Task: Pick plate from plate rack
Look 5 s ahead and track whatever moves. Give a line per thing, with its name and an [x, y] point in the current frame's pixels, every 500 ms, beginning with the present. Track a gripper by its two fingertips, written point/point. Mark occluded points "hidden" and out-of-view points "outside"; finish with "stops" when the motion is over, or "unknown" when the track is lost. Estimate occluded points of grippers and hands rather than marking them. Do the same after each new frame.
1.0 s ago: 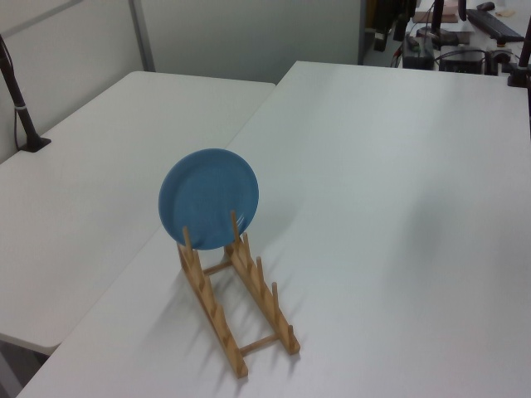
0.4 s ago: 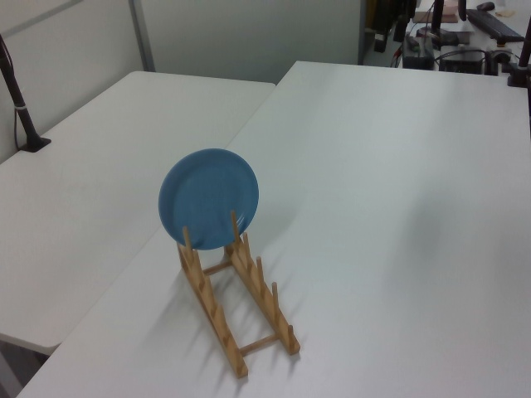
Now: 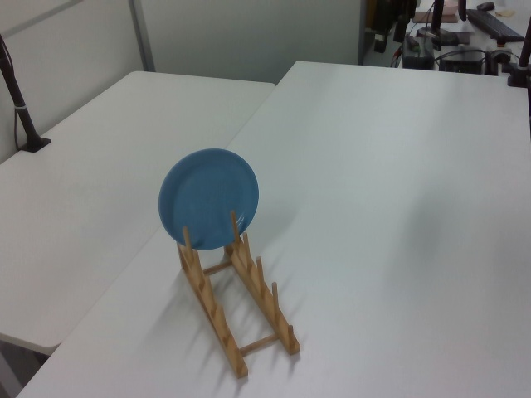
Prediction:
blue plate: [208, 199] [208, 199] [208, 199] [208, 199] [208, 199] [208, 199] [208, 199] [208, 199] [208, 199] [205, 201] [194, 196]
gripper: [397, 43]/[379, 53] [397, 44]/[380, 54] [402, 42]/[385, 53] [400, 36]/[387, 50] [387, 41]/[385, 64] [334, 48]/[322, 71] [276, 99]/[255, 123] [259, 120]/[237, 140] [245, 149]/[223, 169] [236, 161]/[221, 175] [228, 158]/[221, 164]

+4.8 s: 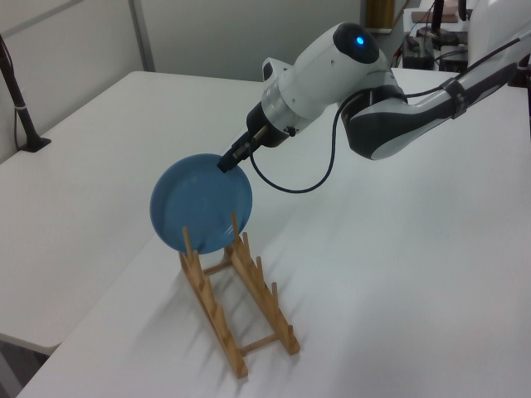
blue plate: [201, 204] [182, 178] [180, 132] [236, 109] [330, 94] [399, 106] [396, 155] [390, 170] stops
wooden plate rack: [234, 289] [223, 296] stops
gripper: [230, 161]/[222, 169] [223, 155]/[222, 156] [222, 121]/[220, 123] [273, 83]/[271, 84] [350, 62]/[349, 63] [404, 80]/[404, 81] [403, 128]/[403, 129] [397, 146]/[396, 148] [390, 109]/[384, 120] [417, 54]/[399, 64] [422, 49]/[401, 61]

